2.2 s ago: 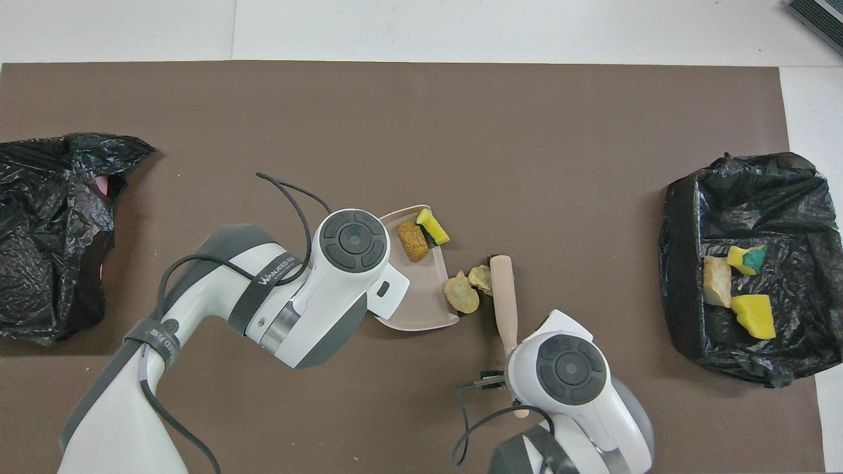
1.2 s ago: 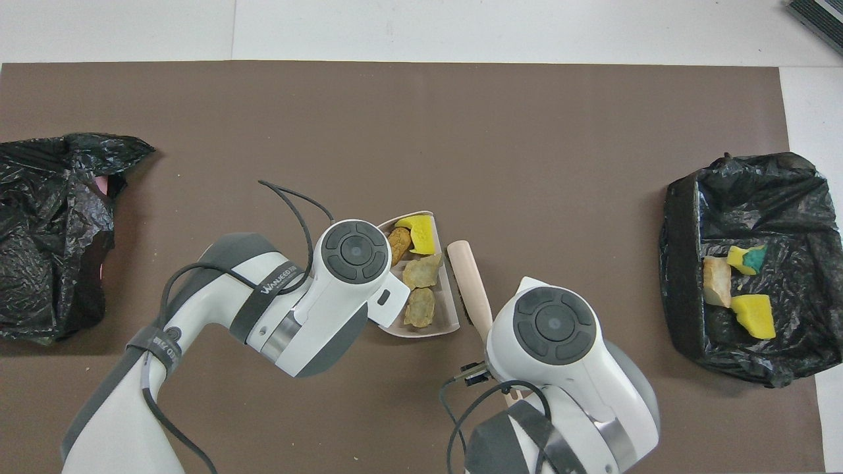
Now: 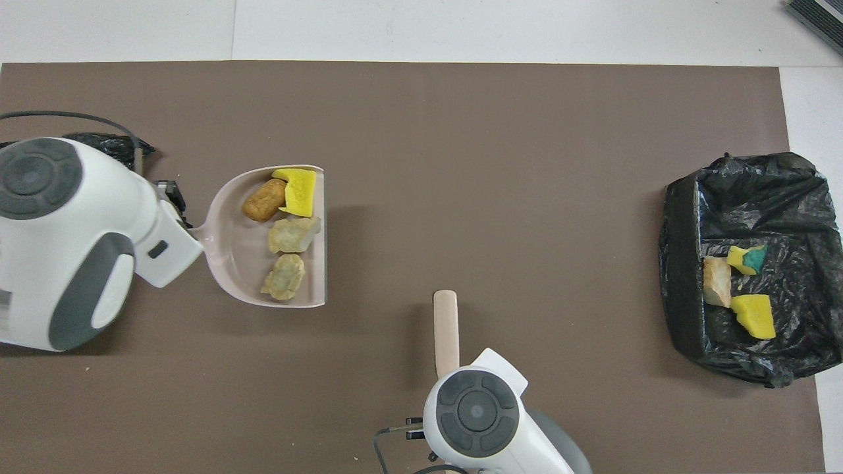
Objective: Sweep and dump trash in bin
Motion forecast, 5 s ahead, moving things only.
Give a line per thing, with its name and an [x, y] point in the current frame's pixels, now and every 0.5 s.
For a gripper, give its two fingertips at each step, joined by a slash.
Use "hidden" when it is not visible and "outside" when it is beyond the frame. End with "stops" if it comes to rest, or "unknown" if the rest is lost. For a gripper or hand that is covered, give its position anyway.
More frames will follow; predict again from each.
pale pink dustpan: [250, 237] [53, 221] [2, 243] hidden hidden hidden hidden [81, 213] [206, 193] [296, 186] [374, 188]
beige hand brush: [449, 378] [425, 421] [427, 419] stops
yellow-green sponge piece: [296, 191] [81, 173] hidden hidden hidden [11, 237] [11, 234] hidden hidden [11, 234] [11, 234]
brown nugget: [263, 200] [50, 190] hidden hidden hidden [9, 271] [13, 267] hidden hidden hidden [13, 267]
pale yellowish food scrap: [292, 234] [91, 219] hidden hidden hidden hidden hidden hidden hidden hidden hidden
pale yellowish food scrap: [283, 276] [95, 264] hidden hidden hidden hidden [14, 303] [14, 303] [14, 303] hidden [14, 303]
robot's left gripper: [180, 246]/[180, 228] outside outside outside outside outside outside outside [175, 247]/[158, 240] [287, 238]/[269, 235] [385, 230]/[368, 230]
robot's right gripper: [462, 426]/[446, 427] [433, 468]/[418, 468] [436, 462]/[421, 462] [449, 461]/[415, 463] [461, 411]/[408, 413] [547, 302]/[492, 299] [606, 243]/[545, 239] [683, 214]/[613, 208] [821, 213]/[741, 208] outside/[815, 224] outside/[815, 241]

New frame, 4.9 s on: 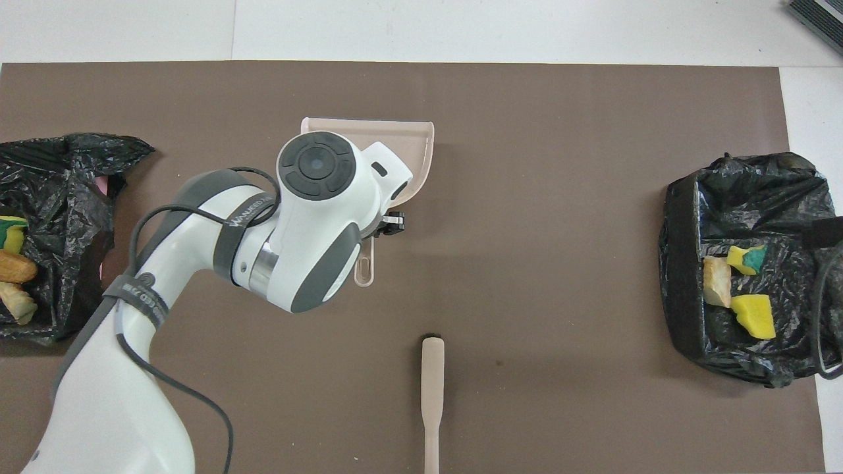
pale pink dustpan: [367, 187] [417, 195] [438, 206] [441, 213] stops
robot's left gripper: [378, 230]/[361, 230] [427, 235]/[411, 234] [444, 246]/[428, 245] [451, 250]/[422, 249] [415, 212]/[362, 213] [317, 207]/[258, 207] [171, 208]/[96, 201] [134, 224]/[55, 216] [102, 223]/[22, 219] [83, 218]/[3, 215] [83, 207]/[2, 203]

